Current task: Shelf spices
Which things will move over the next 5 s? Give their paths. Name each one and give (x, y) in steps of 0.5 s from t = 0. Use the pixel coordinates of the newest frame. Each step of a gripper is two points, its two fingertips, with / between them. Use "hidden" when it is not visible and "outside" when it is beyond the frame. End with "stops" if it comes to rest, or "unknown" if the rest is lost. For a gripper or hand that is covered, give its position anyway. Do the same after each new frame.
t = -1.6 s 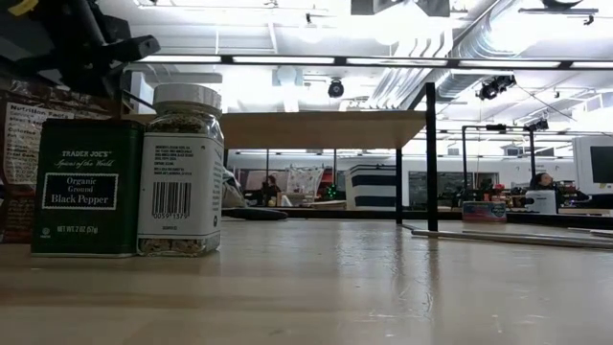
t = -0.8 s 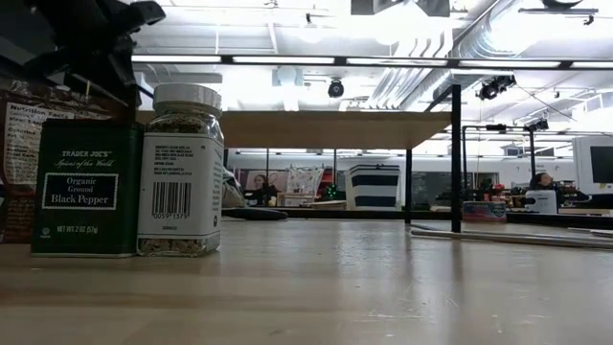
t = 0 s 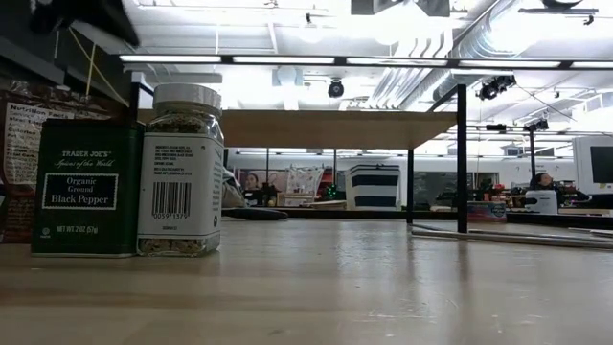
spice jar with white lid: (182, 172) (182, 172) (182, 172) (182, 172) (182, 172) (182, 172) (182, 172) (182, 172) (182, 172) (182, 172) (198, 124)
robot's left gripper: (139, 47)/(139, 47) outside outside outside outside outside outside (229, 57)/(197, 25) (218, 110)/(185, 85) (213, 144)/(181, 131) (223, 156)/(205, 155)
robot's right gripper: outside outside outside (504, 14)/(476, 41) (490, 2)/(457, 29) outside/(460, 21) outside/(550, 6) outside/(546, 42) (562, 1)/(529, 47) (556, 3)/(526, 48) (556, 4)/(526, 48)

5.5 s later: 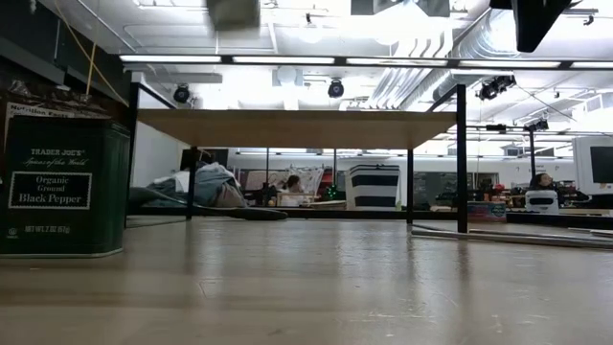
spice jar with white lid: (233, 2) (209, 34) (205, 52) (202, 70) (199, 81) stops
green black pepper tin: (63, 187) (63, 187) (63, 187) (63, 187) (63, 187) (63, 187) (63, 187) (63, 187) (63, 187) (65, 181) (113, 128)
robot's left gripper: outside (229, 26)/(221, 18) (219, 81)/(209, 74) (228, 87)/(213, 79) (247, 46)/(237, 30) outside outside (90, 22)/outside (100, 113)/(38, 68) (98, 161)/(34, 135) (146, 98)/(130, 79)
robot's right gripper: (560, 9)/(529, 51) (513, 19)/(497, 55) (491, 26)/(484, 58) (491, 26)/(484, 58) (488, 26)/(482, 58) (500, 27)/(488, 59) (539, 19)/(510, 57) (528, 4)/(503, 49) (515, 8)/(494, 50) (507, 12)/(488, 52) (506, 15)/(491, 53)

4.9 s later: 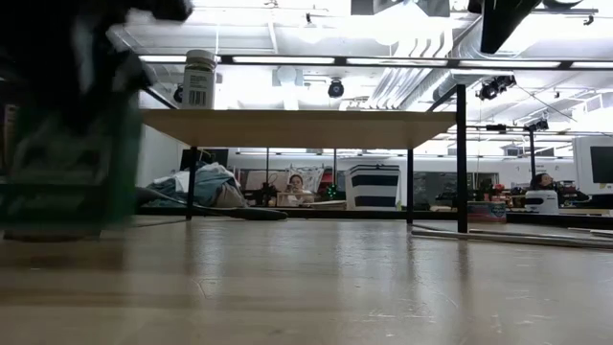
green black pepper tin: (70, 159) (287, 2) (238, 51) (224, 74) (228, 84) stops
robot's left gripper: (103, 150)/(82, 139) outside (237, 45)/(249, 41) (222, 69)/(236, 67) (224, 75)/(250, 70) (228, 44)/(250, 39) outside outside outside outside outside
robot's right gripper: (505, 13)/(489, 53) outside/(509, 35) outside/(492, 12) outside/(487, 13) outside/(484, 13) outside/(482, 12) outside/(481, 11) outside/(489, 8) outside outside outside

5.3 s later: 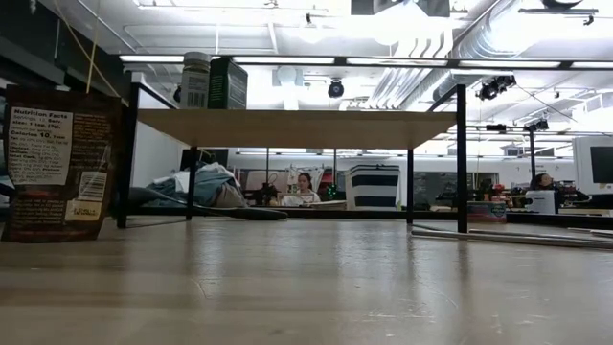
wooden chopsticks: (517, 238) (517, 238) (517, 238) (517, 238) (517, 238) (517, 238) (517, 238) (504, 238) (495, 238) stops

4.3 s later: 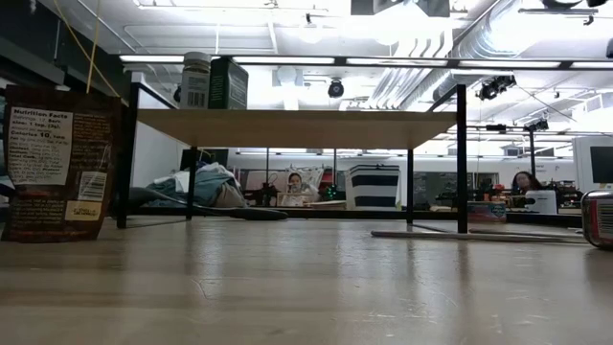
red smoked paprika tin: (606, 219) (606, 219) (600, 220) (597, 220) (599, 220) (599, 220) (599, 220) (599, 220) (67, 235) hidden hidden
robot's left gripper: outside outside outside outside outside outside (273, 35)/(276, 20) (152, 78)/(152, 78) (95, 56)/(95, 55) outside outside
robot's right gripper: outside outside outside outside outside outside outside outside (543, 168)/(543, 168) (581, 126)/(581, 126) (575, 127)/(575, 127)

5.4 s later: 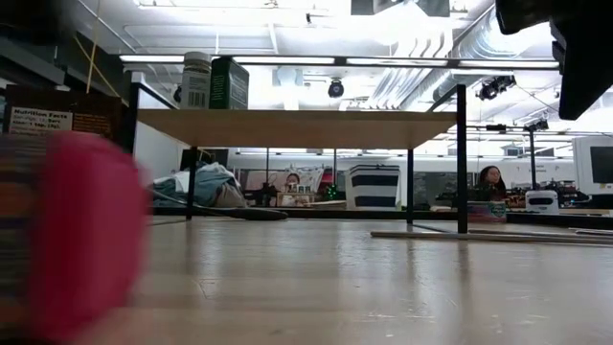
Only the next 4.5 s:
red smoked paprika tin: (48, 238) (62, 237) (76, 235) (84, 236) (84, 239) (84, 239) (165, 234) (265, 229) (281, 229) (267, 203)
robot's left gripper: outside outside outside outside outside outside (149, 285)/(149, 285) (178, 247)/(178, 247) (197, 215)/(197, 215) (200, 266)/(200, 266)
robot's right gripper: (569, 120)/(569, 120) (554, 89)/(554, 89) (444, 85)/(444, 85) (389, 146)/(389, 146) (379, 150)/(379, 150) (391, 193)/(391, 193) (391, 220)/(391, 220) (401, 238)/(401, 238) (402, 237)/(402, 237) (369, 191)/(369, 191)

